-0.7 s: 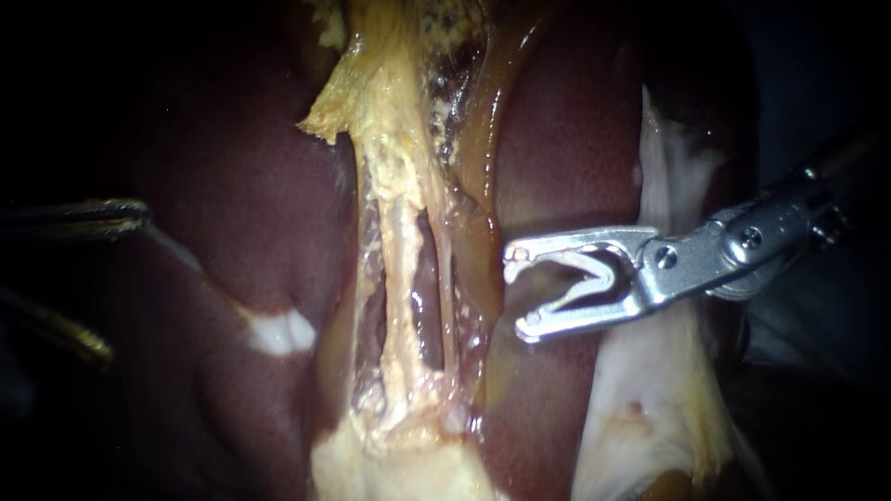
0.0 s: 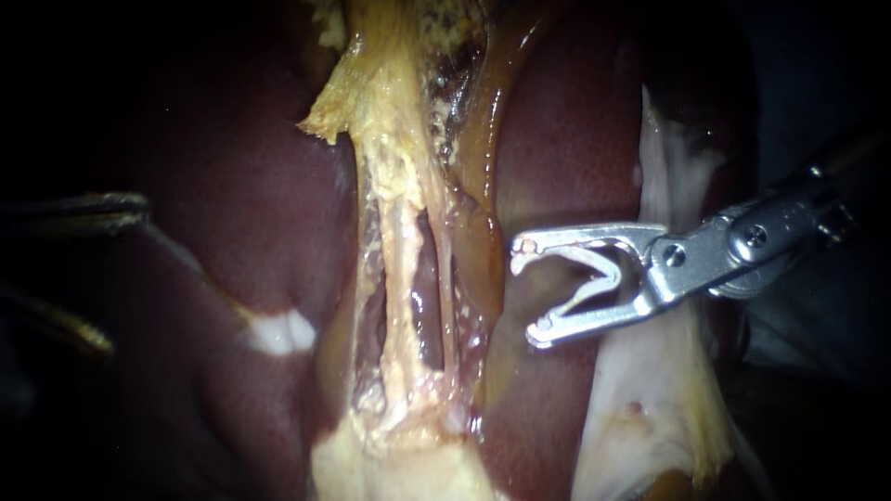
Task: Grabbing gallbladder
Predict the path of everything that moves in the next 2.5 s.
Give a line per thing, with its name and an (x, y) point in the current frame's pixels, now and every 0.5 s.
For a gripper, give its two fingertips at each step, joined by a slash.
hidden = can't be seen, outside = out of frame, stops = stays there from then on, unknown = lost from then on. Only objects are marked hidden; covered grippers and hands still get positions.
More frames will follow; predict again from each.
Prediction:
left gripper: (145, 207)/(110, 347) (180, 154)/(182, 244) (255, 114)/(280, 178) (309, 85)/(342, 141) (339, 85)/(365, 128) (361, 104)/(365, 113)

